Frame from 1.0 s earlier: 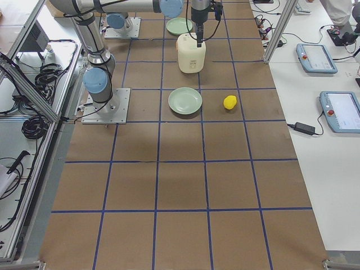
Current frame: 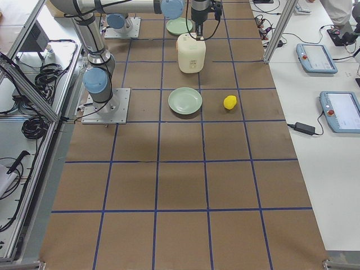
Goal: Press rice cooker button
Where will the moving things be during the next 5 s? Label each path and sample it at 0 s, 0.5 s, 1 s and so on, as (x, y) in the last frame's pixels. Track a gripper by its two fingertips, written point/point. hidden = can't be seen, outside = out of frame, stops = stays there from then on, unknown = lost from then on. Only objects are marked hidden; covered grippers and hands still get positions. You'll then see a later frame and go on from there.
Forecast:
black robot gripper: (199, 40)/(199, 39) (198, 41)/(198, 40) (197, 42)/(197, 41) (196, 43)/(197, 42) (198, 44)/(199, 43) (199, 45)/(200, 45) (199, 47)/(200, 46) (198, 49)/(199, 48) stops

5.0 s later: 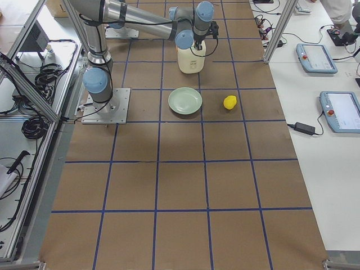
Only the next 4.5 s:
cream rice cooker: (191, 53) (191, 54) (191, 54) (191, 53) (191, 50) (191, 46) (191, 43) stops
black robot gripper: (197, 51)/(199, 50) (197, 51)/(199, 50) (197, 51)/(199, 51) (196, 46)/(197, 45) (198, 41)/(199, 41) (202, 38)/(202, 37) (204, 37)/(204, 36) (202, 45)/(202, 44) (201, 43)/(201, 42) (201, 41)/(201, 40)

